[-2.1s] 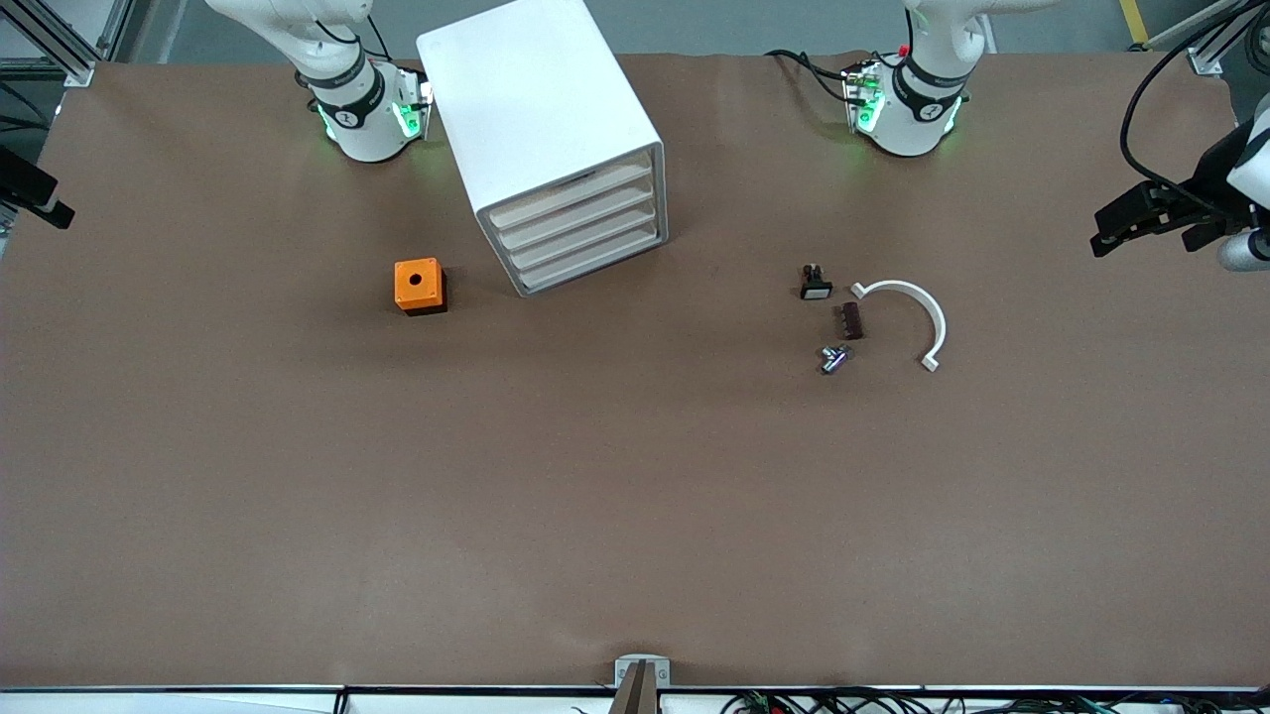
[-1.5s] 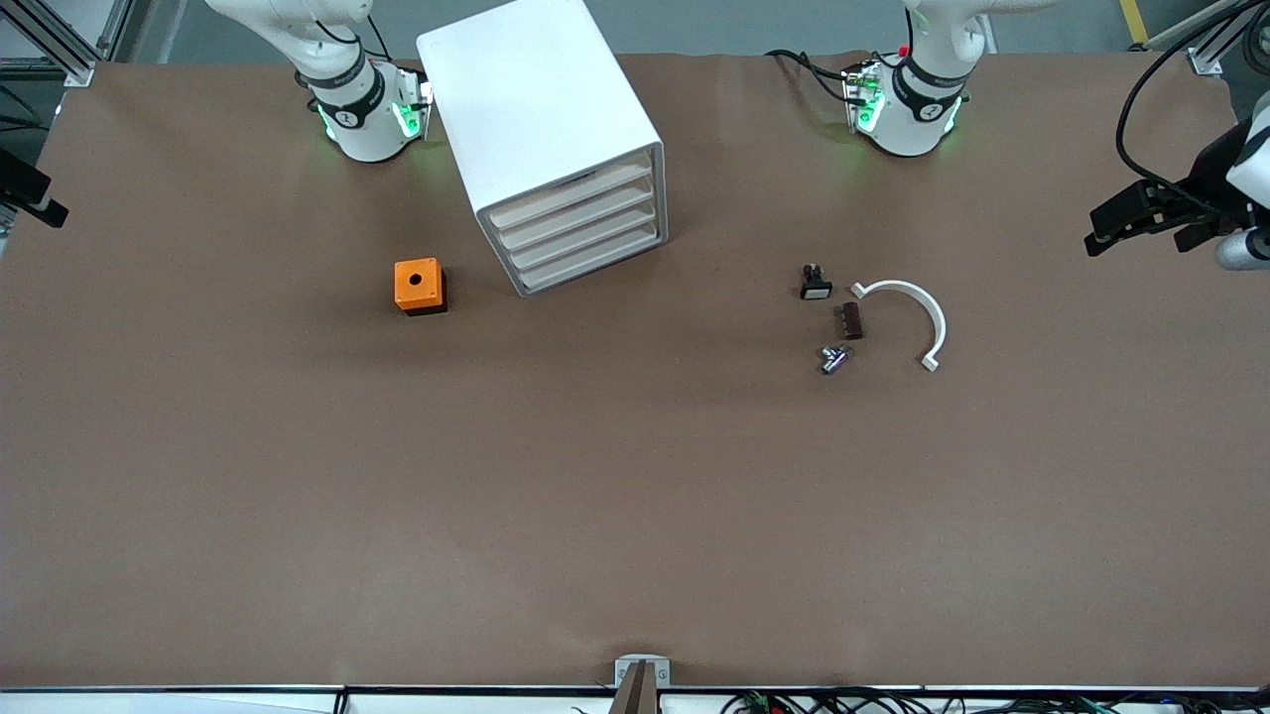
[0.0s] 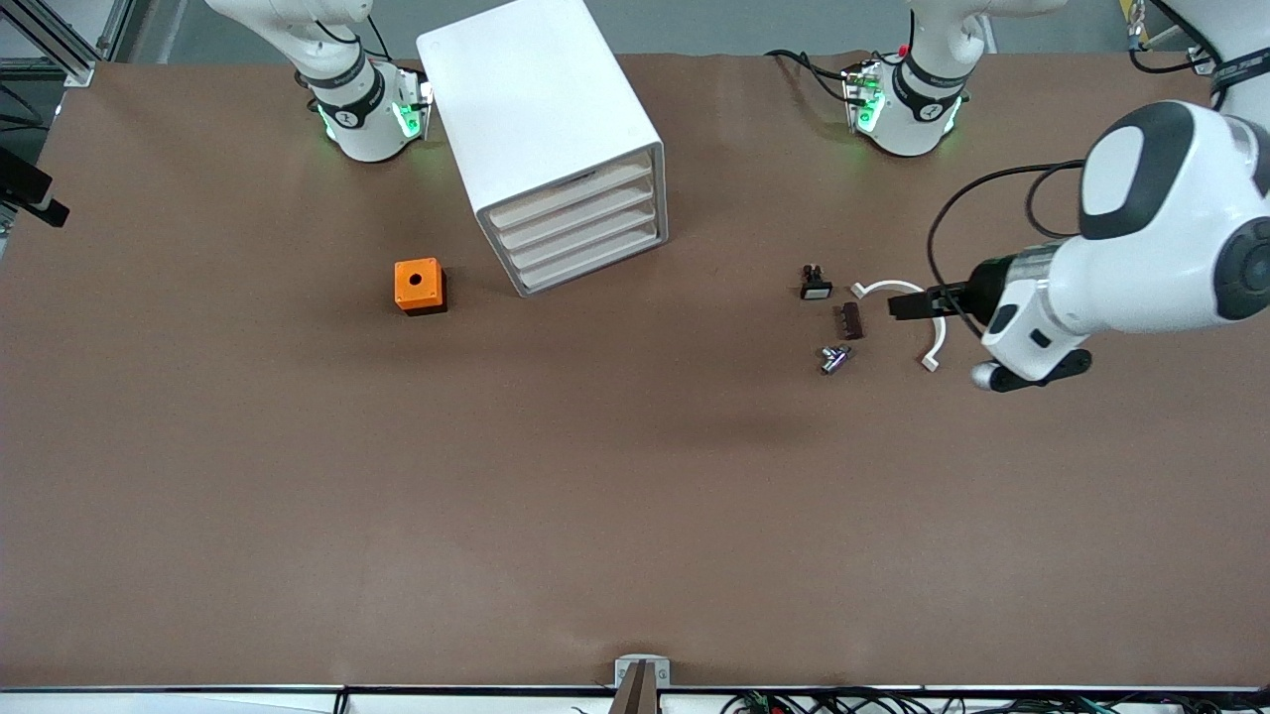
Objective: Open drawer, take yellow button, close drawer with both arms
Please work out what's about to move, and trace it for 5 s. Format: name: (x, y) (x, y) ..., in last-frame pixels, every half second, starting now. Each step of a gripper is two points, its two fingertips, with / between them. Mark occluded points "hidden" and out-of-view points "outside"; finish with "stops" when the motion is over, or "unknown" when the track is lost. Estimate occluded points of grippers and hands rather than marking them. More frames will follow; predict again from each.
robot's left gripper: (892, 307)/(951, 295) (791, 302)/(841, 265) (712, 305)/(743, 250) (668, 283)/(682, 227) (659, 258)/(665, 208) (656, 248)/(659, 210) (639, 219)/(641, 196) (624, 197)/(625, 174) (616, 175)/(617, 156) stops
robot's right gripper: outside/(62, 220) outside/(63, 220) outside/(63, 220) outside/(64, 220) outside/(64, 220) outside/(64, 219) outside/(58, 219) outside/(48, 220) outside/(67, 259) (29, 299)/(100, 310) (21, 299)/(92, 311)

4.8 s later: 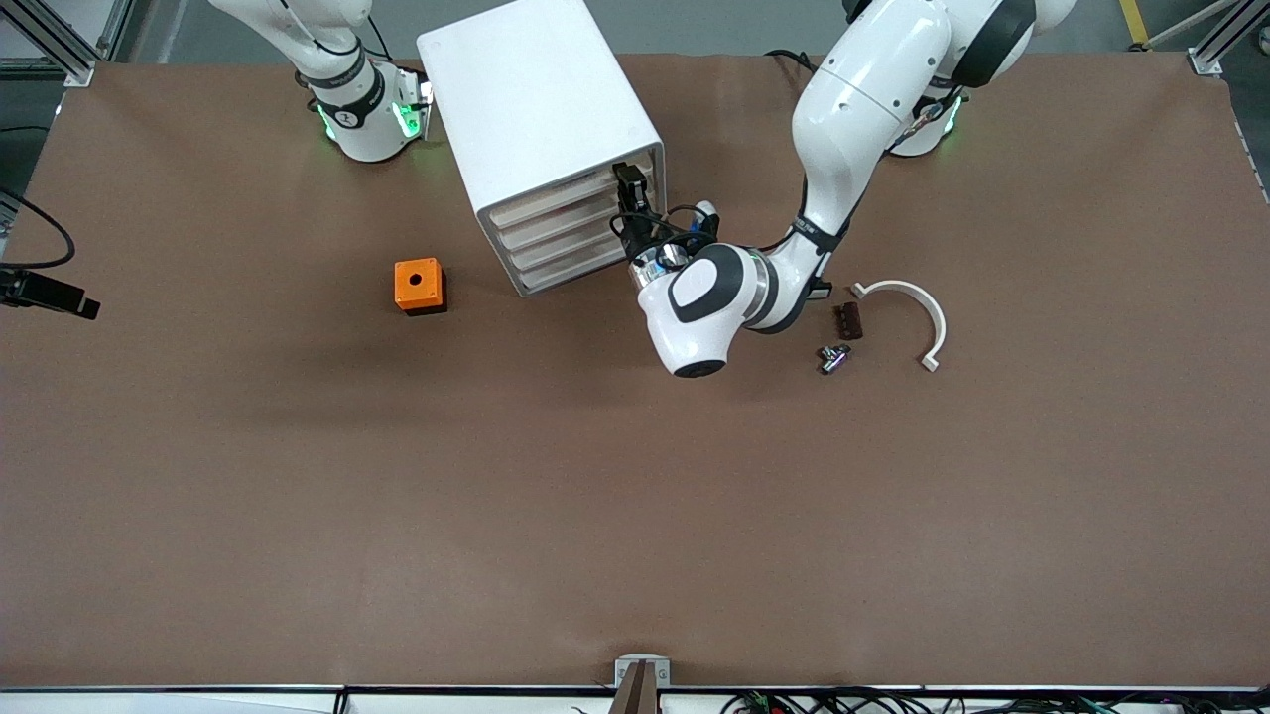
white cabinet drawer: (552, 149) (556, 159) (570, 187) (581, 209) (585, 219) stops
yellow button with black body: hidden (576, 177) (588, 205) (599, 226) (605, 237) stops
robot's left gripper: (617, 167)/(617, 162) (620, 175)/(620, 170) (636, 206)/(636, 201) (648, 227)/(648, 222) (653, 237)/(654, 231) (663, 252)/(664, 242) (669, 277)/(675, 246) (664, 312)/(693, 261) (647, 331)/(689, 282) (657, 358)/(706, 321) (668, 385)/(720, 355)
robot's right gripper: (22, 299)/(93, 311) (22, 298)/(93, 311) (33, 298)/(101, 317) (85, 297)/(145, 316) (144, 264)/(196, 301) (294, 248)/(336, 296) (397, 238)/(436, 285) (463, 220)/(500, 267) (527, 218)/(562, 265) (565, 212)/(599, 259) (586, 213)/(619, 259)

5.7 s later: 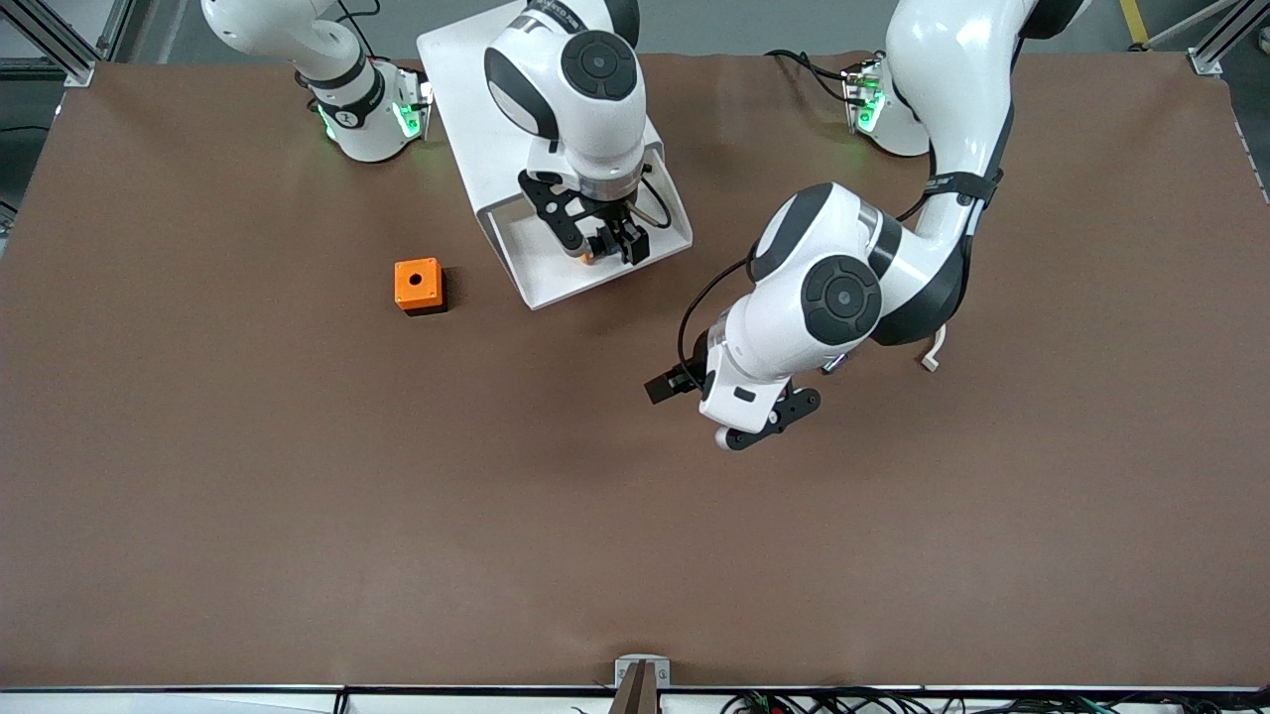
white cabinet drawer: (587, 224) (587, 224) (587, 224) (587, 224) (587, 224) (587, 224) (585, 220) (573, 196) (561, 170) (555, 156) (552, 150)
yellow button with black body: (603, 242) (605, 242) (600, 244) (557, 258) (443, 274) (262, 293) (195, 335) (185, 359) (192, 374) (215, 396) (223, 405)
robot's left gripper: (658, 390)/(713, 363) (654, 385)/(711, 360) (651, 381)/(708, 355) (640, 377)/(695, 349) (623, 359)/(677, 332) (606, 328)/(660, 303) (583, 302)/(638, 280) (566, 277)/(621, 257) (550, 251)/(604, 233) (540, 236)/(593, 217) (535, 230)/(587, 209)
robot's right gripper: (594, 212)/(628, 256) (603, 225)/(625, 254) (609, 231)/(623, 251) (575, 249)/(593, 269) (450, 254)/(476, 271) (264, 257)/(293, 270) (198, 312)/(223, 320) (183, 334)/(207, 335) (189, 356)/(213, 356) (212, 383)/(235, 382) (220, 390)/(242, 389)

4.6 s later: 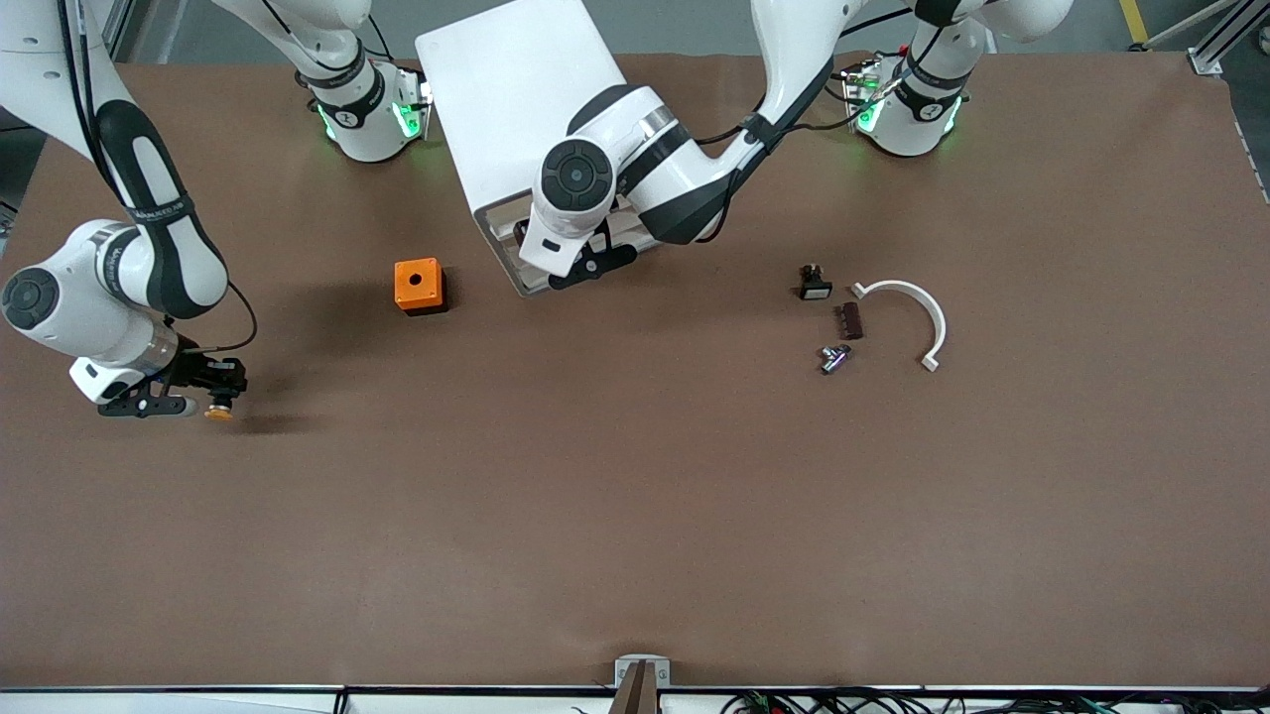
yellow button with black body: (220, 401) (224, 407) (238, 407) stops
robot's left gripper: (537, 234)/(590, 214) (535, 229)/(586, 208) (531, 225)/(582, 203) (545, 252)/(597, 229) (613, 333)/(666, 302) (741, 342)/(802, 318) (911, 296)/(982, 292) (1027, 254)/(1097, 257) (1025, 256)/(1101, 261) (1014, 254)/(1092, 259) (977, 260)/(1056, 262)
robot's right gripper: (216, 386)/(239, 385) (220, 391)/(243, 390) (232, 392)/(254, 391) (237, 401)/(260, 400) (225, 401)/(267, 399) (210, 393)/(261, 389) (193, 378)/(245, 374) (188, 367)/(240, 362) (153, 340)/(210, 333) (88, 297)/(155, 290) (93, 256)/(163, 263)

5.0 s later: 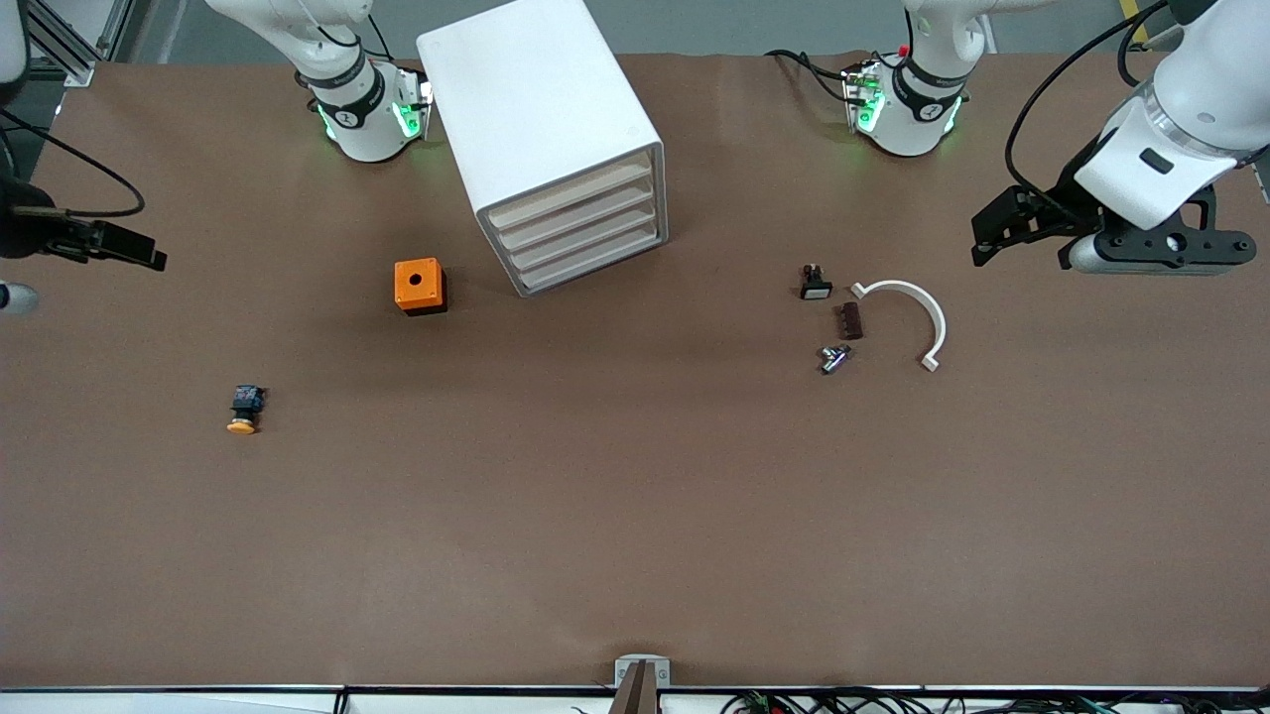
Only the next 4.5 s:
robot's left gripper: (978, 261)/(1057, 263) (1052, 268)/(1134, 271) (1044, 248)/(1126, 254) (1048, 251)/(1130, 255) (1039, 250)/(1121, 255) (1049, 251)/(1131, 255) (1056, 250)/(1139, 255) (1060, 251)/(1142, 255) (1060, 253)/(1143, 257) (1073, 255)/(1159, 257)
robot's right gripper: (88, 255)/(159, 262) (20, 232)/(100, 240) outside/(70, 232) outside/(70, 222) (19, 210)/(99, 225) (29, 213)/(107, 227) (26, 208)/(106, 220) (18, 210)/(103, 218) (37, 209)/(121, 218) (34, 209)/(117, 218)

